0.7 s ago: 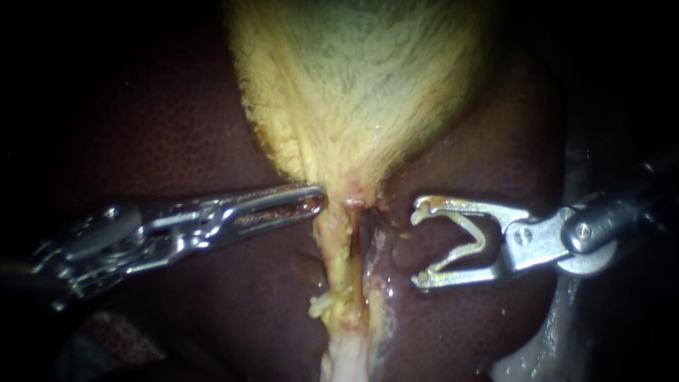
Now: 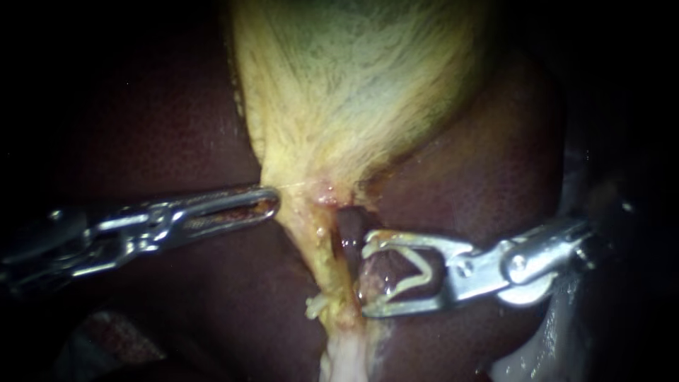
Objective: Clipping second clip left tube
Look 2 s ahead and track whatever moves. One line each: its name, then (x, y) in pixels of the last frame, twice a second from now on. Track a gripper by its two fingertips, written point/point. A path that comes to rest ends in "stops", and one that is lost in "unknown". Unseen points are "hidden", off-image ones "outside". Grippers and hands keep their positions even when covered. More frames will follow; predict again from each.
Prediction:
white surgical clip: (397, 273) (347, 281) (351, 281) (324, 298) (319, 296)
right gripper: (367, 238)/(363, 311) (319, 249)/(315, 317) (325, 253)/(323, 314) (298, 274)/(298, 329) (293, 286)/(292, 309)

